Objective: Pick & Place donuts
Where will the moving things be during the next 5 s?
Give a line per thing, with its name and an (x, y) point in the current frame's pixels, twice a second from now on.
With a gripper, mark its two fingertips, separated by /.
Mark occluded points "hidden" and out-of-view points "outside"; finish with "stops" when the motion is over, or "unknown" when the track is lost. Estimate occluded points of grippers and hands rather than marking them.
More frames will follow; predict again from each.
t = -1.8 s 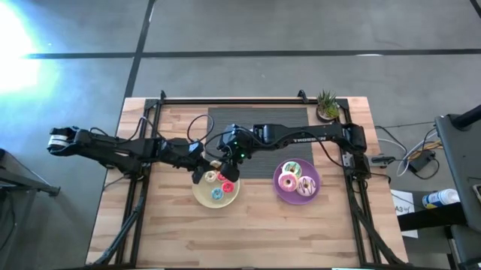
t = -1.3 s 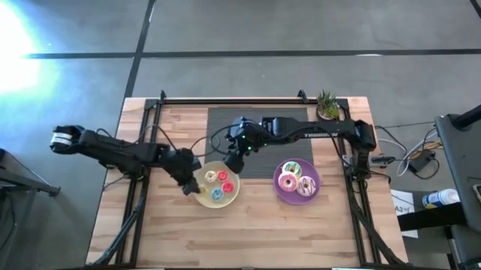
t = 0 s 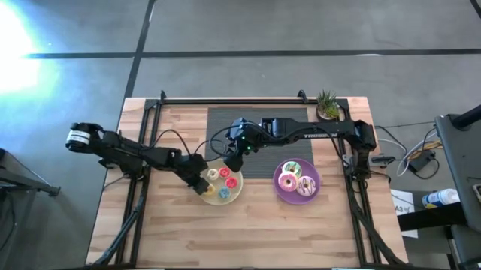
robot's left gripper: (207, 189)/(208, 190) (203, 186)/(205, 187) (193, 172)/(195, 173) (195, 160)/(195, 162) (198, 163)/(197, 165) (200, 160)/(199, 162) (197, 159)/(197, 161) (188, 160)/(187, 161) (187, 160)/(186, 162) (190, 166)/(189, 168) (190, 165)/(189, 167)
robot's right gripper: (224, 156)/(229, 147) (224, 156)/(229, 147) (231, 158)/(235, 149) (263, 160)/(267, 151) (296, 155)/(300, 150) (291, 163)/(288, 156) (293, 158)/(292, 152) (293, 164)/(291, 158) (295, 163)/(294, 156) (308, 155)/(304, 149) (324, 148)/(318, 142)

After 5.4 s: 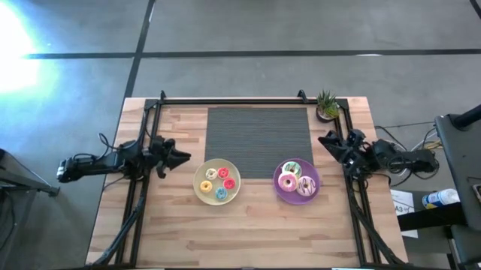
robot's right gripper: (324, 145)/(319, 139) (315, 137)/(313, 132) (314, 137)/(312, 132) (313, 139)/(313, 131) (305, 162)/(303, 152) stops

